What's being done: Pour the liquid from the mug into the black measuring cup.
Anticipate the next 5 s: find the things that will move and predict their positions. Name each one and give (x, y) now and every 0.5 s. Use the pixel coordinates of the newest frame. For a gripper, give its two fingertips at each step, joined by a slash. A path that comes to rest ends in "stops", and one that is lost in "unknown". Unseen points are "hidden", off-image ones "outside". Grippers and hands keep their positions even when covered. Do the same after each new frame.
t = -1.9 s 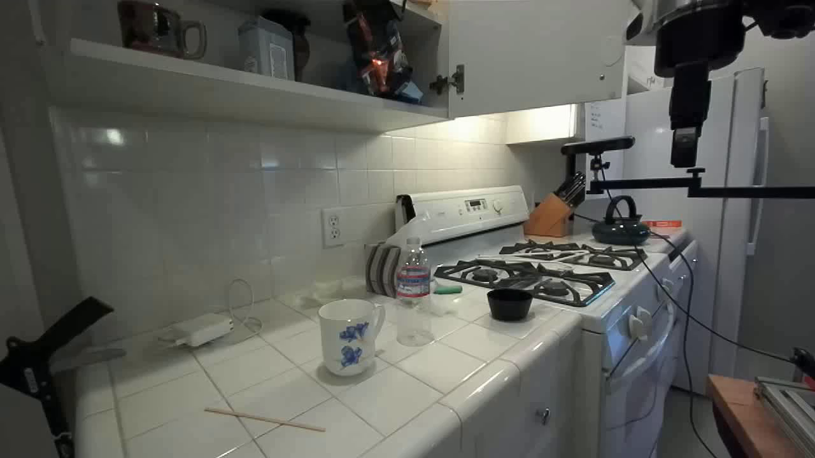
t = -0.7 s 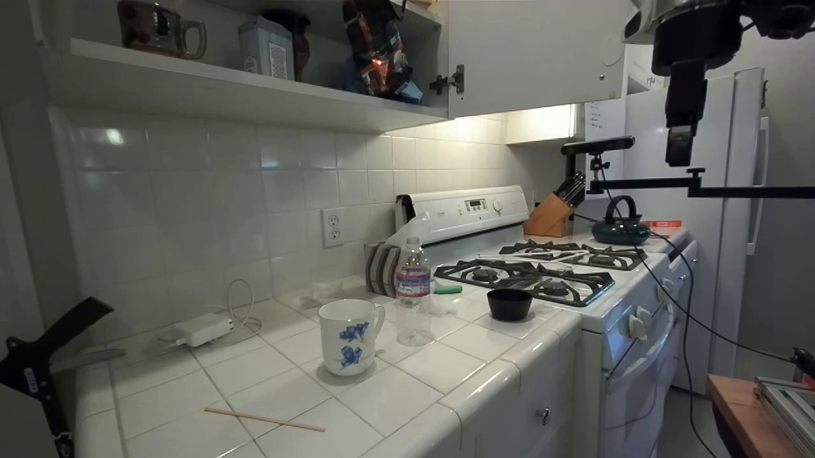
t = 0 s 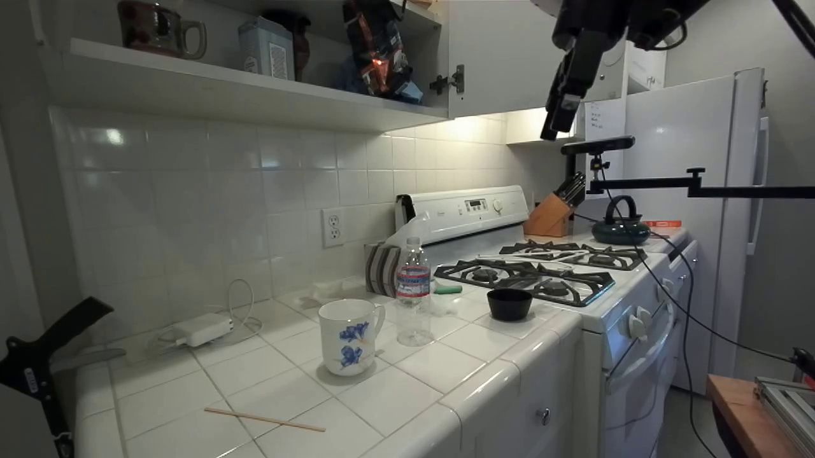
gripper: (548, 140)/(558, 132) (485, 124)/(502, 121) (470, 124)/(485, 123) (425, 133)/(448, 139) (377, 163)/(411, 174) (368, 208)/(407, 219) (376, 228)/(413, 239) (377, 242)/(417, 253) (378, 295)/(420, 304) (367, 290)/(407, 300) (359, 295)/(395, 304)

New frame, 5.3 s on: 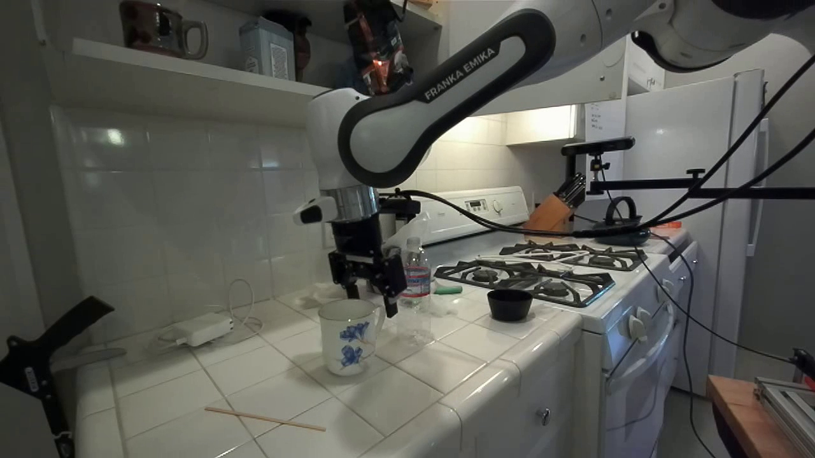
white mug with blue flowers: (350, 337) (350, 337) (350, 337) (349, 337) (349, 338) (349, 339) (349, 340) (348, 340) (349, 336) (358, 320) (367, 303)
gripper: (357, 304)/(392, 313) (363, 311)/(393, 320) (376, 321)/(390, 325) (370, 317)/(393, 324) (375, 320)/(398, 328) (377, 316)/(399, 327) (377, 318)/(387, 326) (374, 315)/(380, 321) (376, 318)/(379, 322) (391, 310)/(394, 314) (400, 297)/(403, 300)

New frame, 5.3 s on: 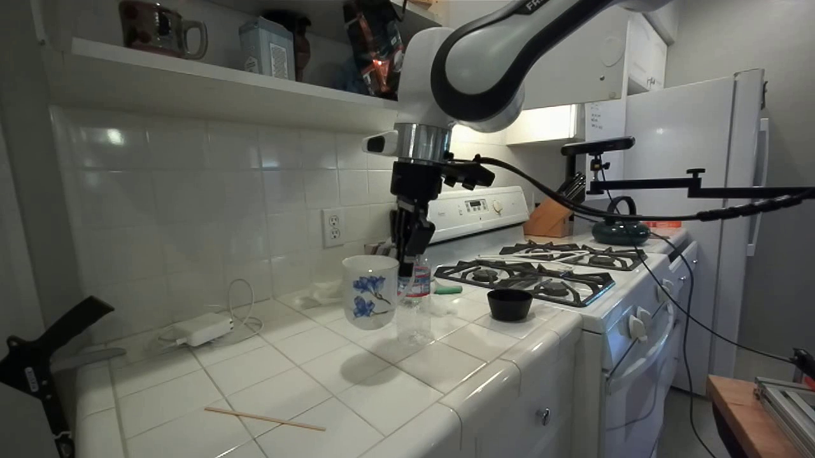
white mug with blue flowers: (373, 291) (380, 264) (386, 238) (395, 213) (435, 218) (476, 223) (497, 240) (508, 260) (509, 263) (518, 251) (519, 246)
gripper: (402, 273)/(405, 276) (404, 240)/(407, 242) (393, 214)/(395, 216) (423, 192)/(425, 193) (456, 182)/(459, 183) (500, 200)/(503, 201) (527, 221)/(530, 223) (524, 239)/(530, 240) (524, 243)/(530, 244) (532, 230)/(537, 231) (530, 223)/(534, 225)

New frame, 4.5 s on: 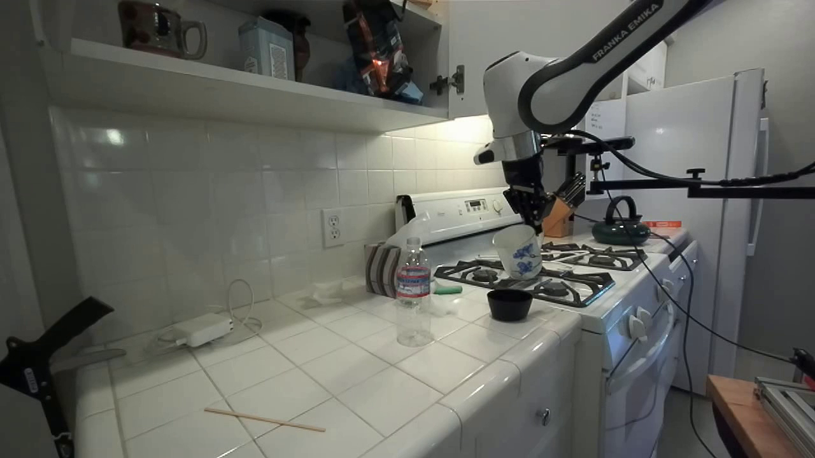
white mug with blue flowers: (518, 252) (519, 246) (520, 247) (524, 246) (528, 245) (534, 245) (534, 245) (532, 244) (530, 242) stops
gripper: (532, 231)/(537, 232) (530, 223)/(535, 225) (530, 224)/(535, 226) (532, 223)/(538, 225) (535, 221)/(541, 223) (539, 220)/(545, 222) (542, 221)/(547, 223) (533, 219)/(538, 222) stops

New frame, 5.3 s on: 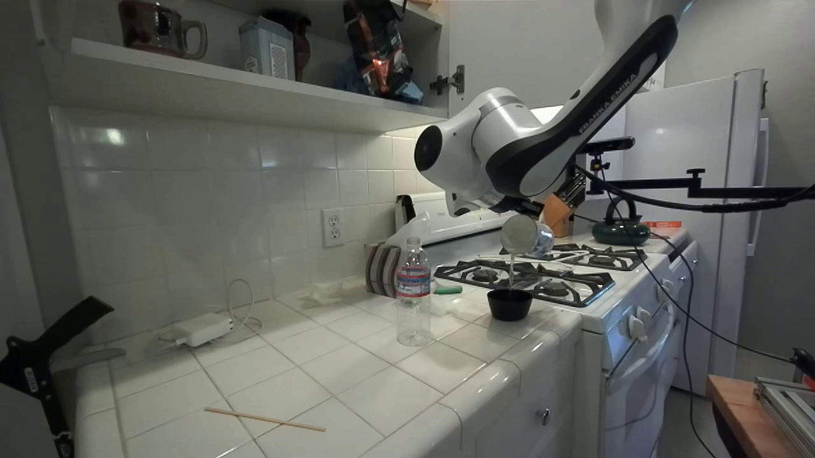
gripper: (529, 211)/(535, 214) (526, 208)/(532, 210) (522, 206)/(528, 208) (519, 203)/(525, 205) (518, 202)/(524, 204) (518, 198)/(525, 200) (516, 195)/(523, 197) (516, 193)/(523, 194) (515, 195)/(522, 196) (511, 195)/(518, 196) (519, 204)/(526, 206)

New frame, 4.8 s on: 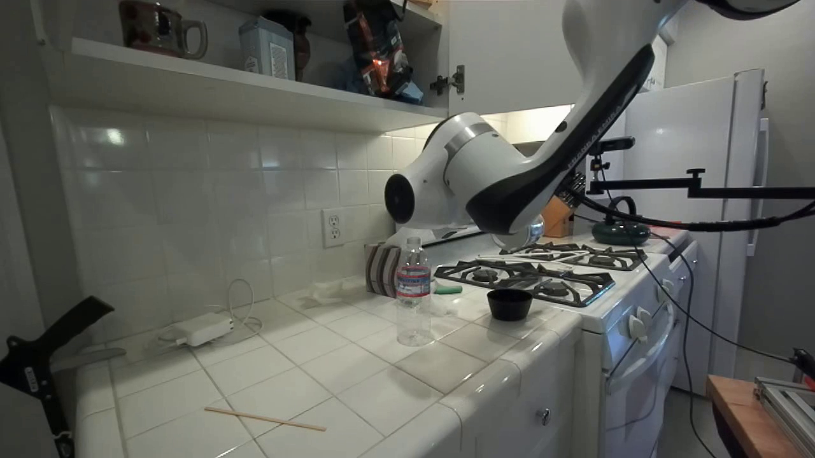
white mug with blue flowers: (518, 226) (532, 233) (529, 240) (493, 245) (448, 247) (431, 257) (432, 273) (426, 279) (420, 284) (414, 288) (407, 294)
gripper: (513, 202)/(520, 204) (532, 204)/(538, 206) (538, 211)/(543, 212) (510, 217)/(513, 218) (470, 225)/(471, 226) (455, 241)/(453, 243) (458, 259)/(455, 261) (457, 268)/(454, 271) (444, 269)/(442, 271) (438, 272)/(436, 275) (431, 276)/(429, 279)

